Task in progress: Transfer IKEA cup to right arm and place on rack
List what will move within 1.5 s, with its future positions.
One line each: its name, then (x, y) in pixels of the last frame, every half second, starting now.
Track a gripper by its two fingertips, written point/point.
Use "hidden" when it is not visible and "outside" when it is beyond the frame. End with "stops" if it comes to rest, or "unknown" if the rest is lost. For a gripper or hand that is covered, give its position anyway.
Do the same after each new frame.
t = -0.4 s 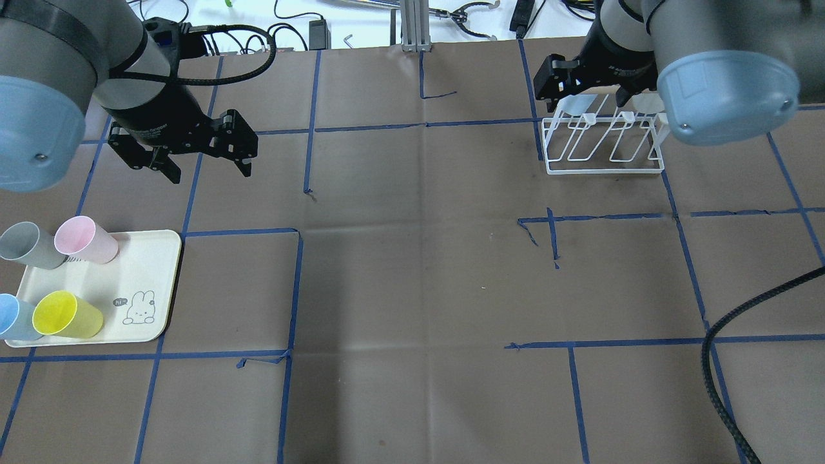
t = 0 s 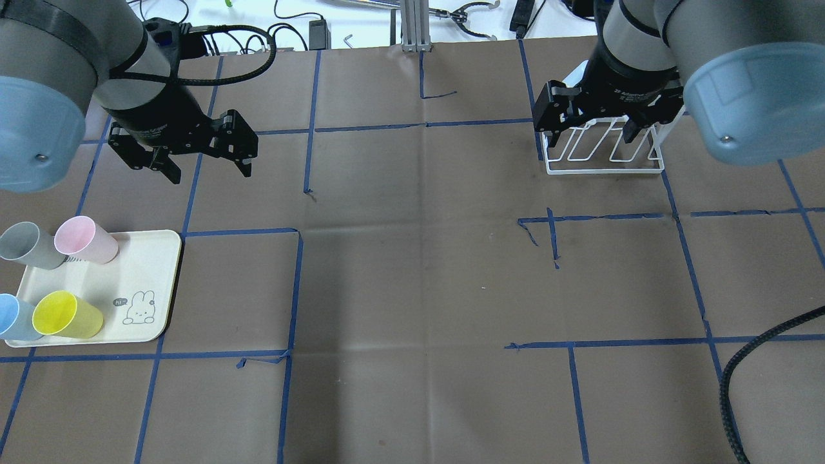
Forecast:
robot's right gripper: (552, 142)/(621, 139) (555, 159)/(624, 155) stops

